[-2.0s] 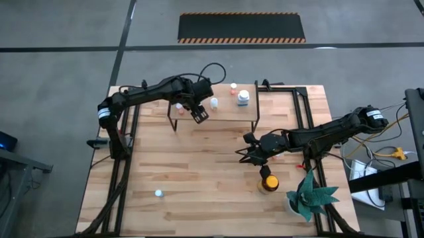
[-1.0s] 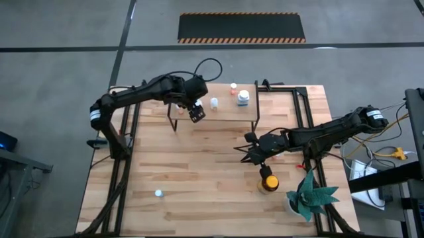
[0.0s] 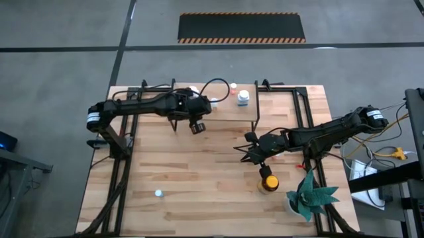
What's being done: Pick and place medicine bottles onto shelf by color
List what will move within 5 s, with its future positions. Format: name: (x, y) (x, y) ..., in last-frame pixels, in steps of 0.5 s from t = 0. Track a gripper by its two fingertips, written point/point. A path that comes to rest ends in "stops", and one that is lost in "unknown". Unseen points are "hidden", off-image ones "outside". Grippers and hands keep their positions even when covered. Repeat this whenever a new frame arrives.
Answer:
small teal bottle with white cap: hidden hidden hidden hidden (255, 153) (255, 153) (255, 153) (255, 153) (253, 151) (250, 149) (234, 129)
robot's left gripper: (198, 109)/(199, 111) (198, 109)/(199, 111) (210, 123)/(210, 125) (208, 138)/(208, 140) (205, 136)/(205, 138) (205, 136)/(205, 138) (205, 136)/(205, 138) (205, 136)/(205, 138) (205, 137)/(206, 140) (202, 139)/(203, 141) (193, 132)/(193, 135)
robot's right gripper: (240, 161)/(240, 161) (240, 161)/(240, 161) (246, 154)/(246, 152) (255, 158)/(254, 148) (254, 155)/(254, 145) (254, 153)/(255, 144) (254, 154)/(255, 145) (254, 151)/(254, 147) (252, 151)/(253, 146) (249, 150)/(250, 146) (236, 141)/(235, 136)

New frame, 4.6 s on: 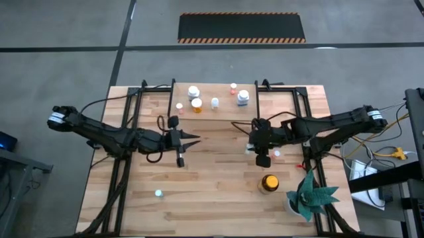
small teal bottle with white cap: (249, 149) (231, 124) (216, 104) hidden hidden hidden hidden hidden hidden (226, 95) (226, 95)
robot's left gripper: (201, 137)/(201, 140) (191, 131)/(192, 134) (191, 131)/(192, 134) (191, 131)/(192, 134) (191, 132)/(192, 134) (191, 132)/(192, 134) (191, 132)/(192, 134) (191, 132)/(192, 134) (203, 160)/(203, 162) (205, 190)/(206, 192) (174, 197)/(176, 198)
robot's right gripper: (248, 149)/(248, 145) (232, 137)/(232, 132) (224, 100)/(225, 96) (225, 92)/(226, 88) (225, 93)/(226, 90) (225, 94)/(226, 90) (224, 95)/(227, 89) (222, 91)/(224, 84) (224, 129)/(223, 124) (227, 157)/(226, 155) (224, 160)/(223, 158)

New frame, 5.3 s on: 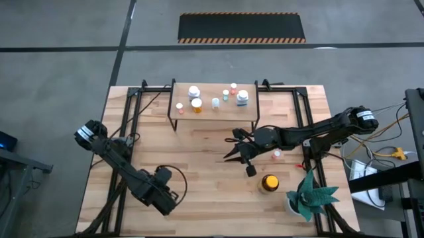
robot's left gripper: (160, 188)/(162, 190) (151, 191)/(161, 197) (156, 194)/(160, 197) (174, 195)/(176, 198) (194, 162)/(196, 166) (188, 120)/(190, 124) (176, 82)/(179, 85) (173, 89)/(176, 92) stops

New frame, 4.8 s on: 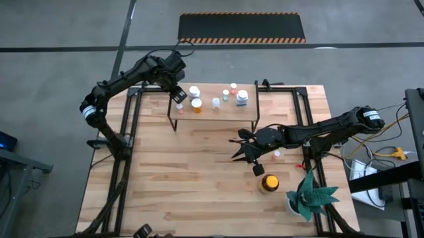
large brown bottle with yellow cap: (268, 184) (268, 184) (268, 184) (268, 184) (268, 184) (268, 184) (267, 184) (262, 180) (250, 153) (235, 114) (232, 109)
robot's left gripper: (173, 89)/(177, 93) (175, 91)/(178, 95) (210, 148)/(210, 155) (207, 166)/(206, 173) (207, 163)/(206, 171) (209, 162)/(208, 170) (212, 165)/(211, 173) (212, 172)/(211, 180) (196, 150)/(197, 157) (189, 145)/(190, 153) (189, 145)/(190, 152)
robot's right gripper: (232, 160)/(231, 159) (233, 160)/(232, 159) (233, 161)/(233, 159) (247, 156)/(248, 148) (274, 178)/(273, 167) (274, 189)/(272, 176) (272, 190)/(270, 177) (267, 186)/(265, 176) (251, 162)/(249, 152) (240, 115)/(241, 106) (235, 106)/(236, 97)

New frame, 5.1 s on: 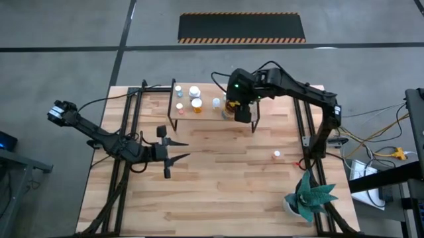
robot's right gripper: (234, 106)/(235, 97) (234, 105)/(235, 94) (234, 101)/(235, 89) (238, 96)/(239, 85) (244, 88)/(244, 87) (244, 89)/(244, 89) (242, 92)/(242, 92) (246, 89)/(246, 89) (241, 85)/(241, 85) (229, 92)/(229, 92) (234, 96)/(234, 96)

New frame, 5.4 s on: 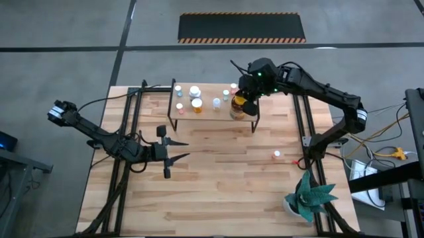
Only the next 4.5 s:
robot's left gripper: (189, 145)/(190, 152) (189, 145)/(190, 152) (191, 145)/(192, 153) (206, 161)/(207, 168) (210, 163)/(211, 170) (210, 161)/(211, 168) (210, 159)/(211, 167) stops
robot's right gripper: (236, 93)/(236, 93) (254, 104)/(254, 104) (244, 108)/(244, 108) (242, 125)/(242, 125) (246, 141)/(246, 141) (258, 145)/(258, 145) (281, 146)/(282, 145) (275, 155)/(281, 148) (271, 157)/(277, 150) (273, 156)/(275, 153)

